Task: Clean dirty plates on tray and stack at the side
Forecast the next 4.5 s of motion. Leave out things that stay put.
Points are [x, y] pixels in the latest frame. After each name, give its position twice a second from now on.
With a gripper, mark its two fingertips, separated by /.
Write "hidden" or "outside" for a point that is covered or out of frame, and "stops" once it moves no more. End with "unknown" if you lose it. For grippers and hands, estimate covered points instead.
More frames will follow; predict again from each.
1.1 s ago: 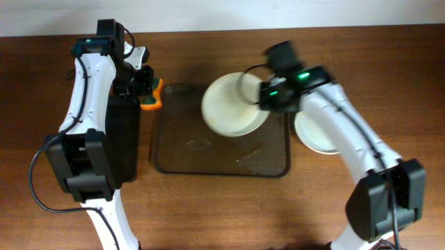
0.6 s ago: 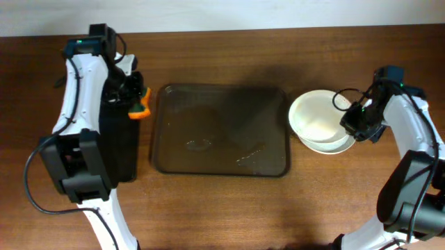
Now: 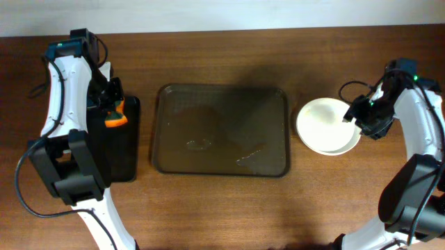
orange and green sponge: [115, 113] [115, 125] stops
robot's left gripper: [115, 110]/[115, 110] [90, 115]/[124, 108] [66, 72]/[106, 61] [66, 72]/[106, 61] [66, 72]/[106, 61] [66, 72]/[106, 61] [56, 77]/[99, 65] [91, 136]/[133, 134] [109, 158]/[149, 160] [109, 158]/[149, 160]
robot's right gripper: [344, 121]/[360, 131] [348, 108]/[367, 120] [375, 107]/[417, 125] [328, 106]/[371, 103] [309, 151]/[345, 147] [307, 154]/[342, 150] stops

